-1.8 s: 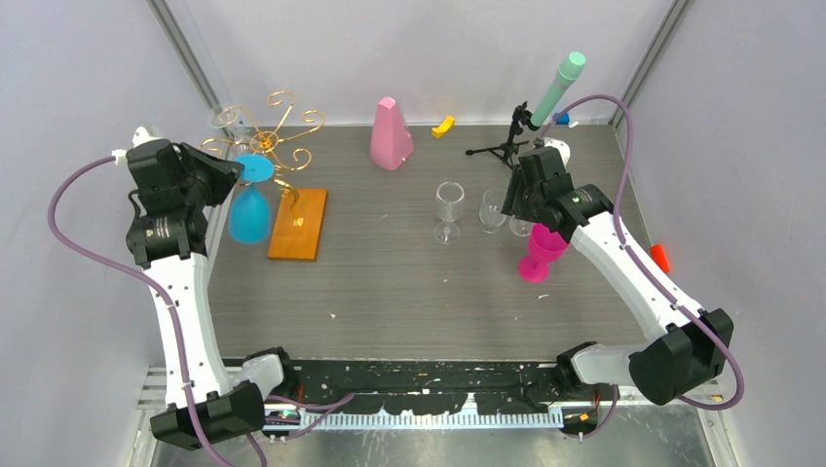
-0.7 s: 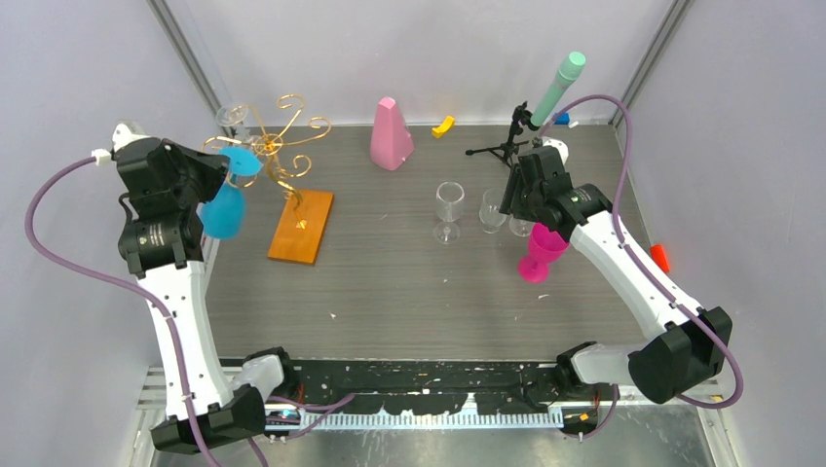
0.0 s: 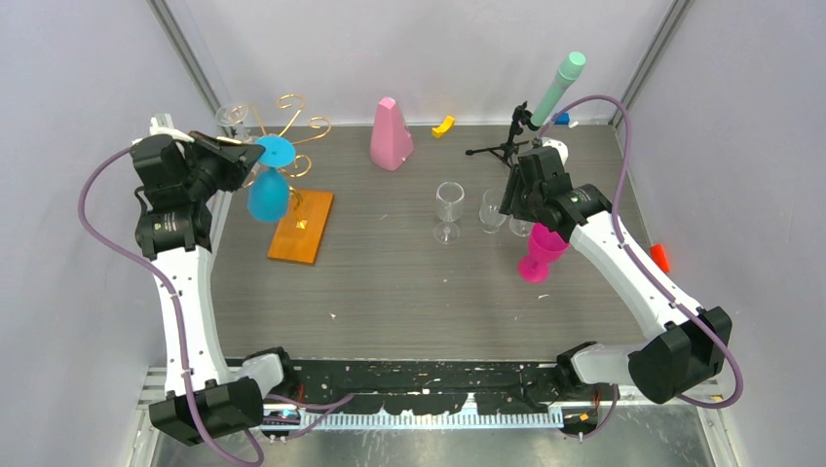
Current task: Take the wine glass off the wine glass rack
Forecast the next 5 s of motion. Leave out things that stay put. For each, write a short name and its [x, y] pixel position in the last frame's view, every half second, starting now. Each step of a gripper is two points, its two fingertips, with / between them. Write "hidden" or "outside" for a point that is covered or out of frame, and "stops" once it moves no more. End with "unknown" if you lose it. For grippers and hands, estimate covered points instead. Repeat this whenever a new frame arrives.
blue wine glass: [271, 181] [289, 182] [328, 171] [361, 150] [373, 143] [376, 140] [396, 140] [415, 181] [451, 219] [498, 244] [507, 250]
robot's left gripper: [260, 148]/[260, 147] [278, 149]/[278, 148] [307, 140]/[307, 139] [336, 113]/[335, 113] [335, 109]/[335, 109] [336, 115]/[324, 100] [330, 137]/[336, 125] [256, 153]/[295, 144] [240, 159]/[281, 146] [249, 158]/[289, 144] [255, 160]/[293, 144]
robot's right gripper: [506, 205]/[526, 210] [500, 207]/[520, 212] [462, 203]/[488, 211] [421, 168]/[428, 180] [405, 152]/[398, 162] [407, 150]/[407, 150] [415, 149]/[415, 149] [424, 184]/[425, 184] [443, 245]/[443, 245] [487, 246]/[487, 246] [493, 249]/[493, 248]

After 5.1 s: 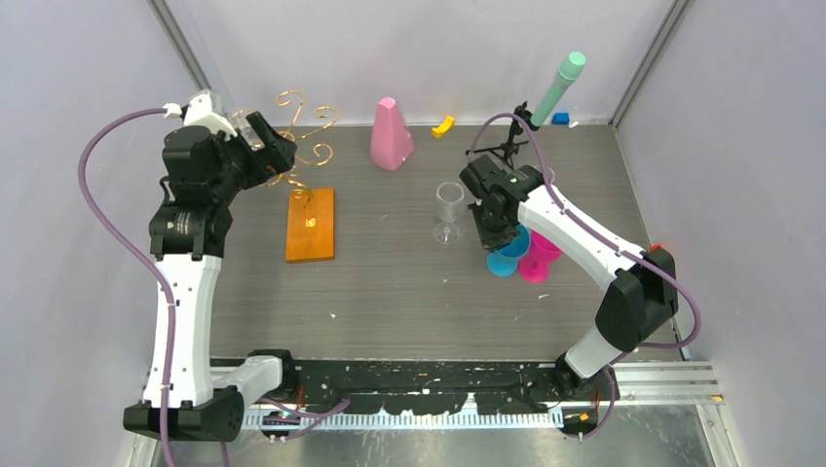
clear wine glass: [245, 141] [245, 141] [245, 141] [245, 141] [242, 143] [240, 145] [237, 146] [239, 139] [245, 129] [248, 134] [228, 139]
robot's left gripper: [253, 160]/[292, 143] [231, 161]/[270, 140] [207, 160]/[245, 135] [197, 157]/[229, 128] [200, 145]/[216, 119] [221, 130]/[226, 118] [220, 118]/[222, 115] [225, 111]/[225, 110] [226, 97]/[226, 96] [234, 103]/[234, 102] [211, 118]/[212, 117]
robot's right gripper: [493, 249]/[493, 249] [490, 253]/[492, 253] [487, 250]/[504, 246] [477, 217]/[501, 215] [473, 207]/[498, 206] [471, 208]/[496, 207] stops

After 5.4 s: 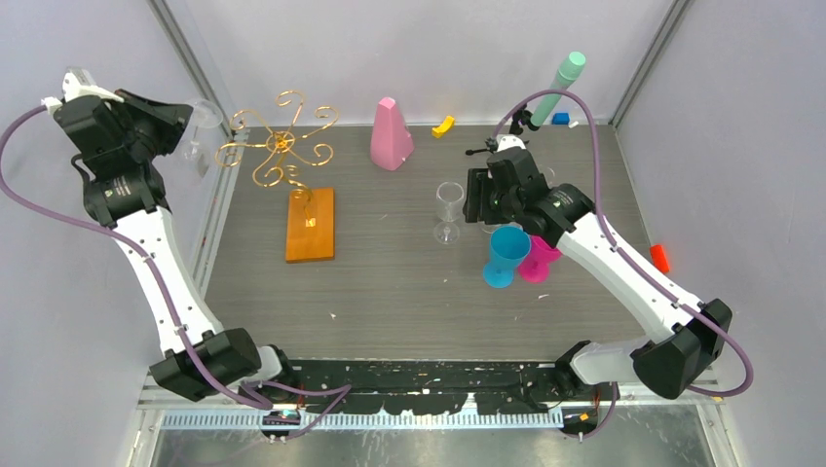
clear wine glass: [197, 135] [213, 103] [257, 79] [341, 100] [398, 145] [418, 167] [419, 174] [421, 167] [443, 142] [458, 125] [449, 122]
robot's left gripper: [185, 108]/[186, 107] [195, 78]/[196, 77] [211, 40]/[211, 39] [339, 67]/[338, 66] [386, 117]/[386, 116] [404, 131]/[404, 129] [405, 130]/[405, 129] [403, 137]/[402, 120] [395, 163]/[401, 141] [397, 161]/[398, 140] [397, 152]/[388, 130]
robot's right gripper: [466, 210]/[490, 209] [456, 201]/[482, 200] [448, 199]/[473, 199] [431, 191]/[450, 186] [425, 169]/[438, 155] [409, 170]/[421, 150] [409, 161]/[410, 158] [410, 150]/[411, 149] [452, 116]/[453, 116] [472, 101]/[473, 101] [463, 97]/[463, 98]

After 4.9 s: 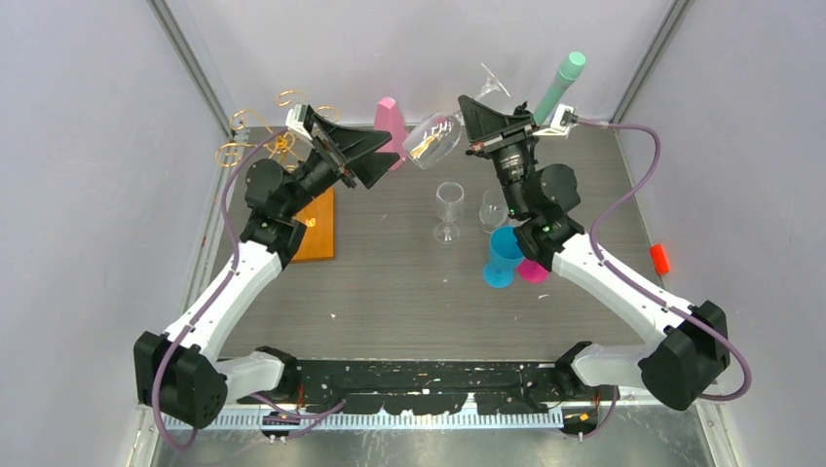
clear wine glass: [450, 123] [443, 120] [440, 117] [439, 116] [439, 115] [440, 119] [431, 127] [401, 144] [401, 211] [437, 257] [444, 258]
robot's left gripper: [397, 154]/[389, 132] [404, 147]/[392, 128] [412, 139]/[404, 129] [409, 130]/[408, 129] [409, 129]/[408, 128] [412, 132]/[411, 131] [410, 137]/[410, 137] [382, 156]/[383, 156] [388, 214]/[389, 215] [441, 259]/[443, 259] [452, 260]/[454, 261]
robot's right gripper: [464, 98]/[464, 99] [457, 95]/[457, 96] [450, 94]/[450, 95] [450, 93]/[450, 94] [451, 92]/[451, 93] [448, 93]/[448, 99] [446, 97]/[450, 108] [448, 127]/[465, 139] [482, 138]/[511, 149] [532, 153]/[562, 169] [563, 167]/[592, 187]

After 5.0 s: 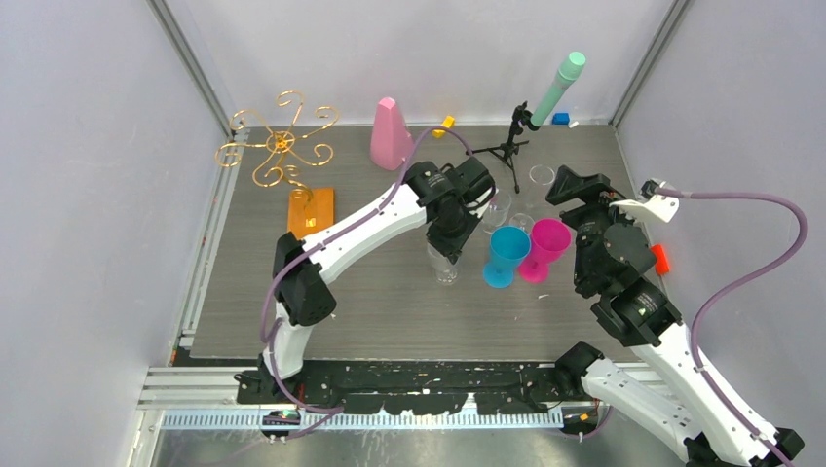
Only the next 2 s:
robot's left gripper: [452, 260]/[453, 261] [448, 251]/[462, 260] [415, 208]/[454, 230] [279, 208]/[327, 218] [207, 228]/[255, 226]
robot's right gripper: [562, 167]/[591, 186] [563, 169]/[592, 189] [560, 172]/[591, 191] [584, 185]/[625, 206] [692, 218]/[731, 251]

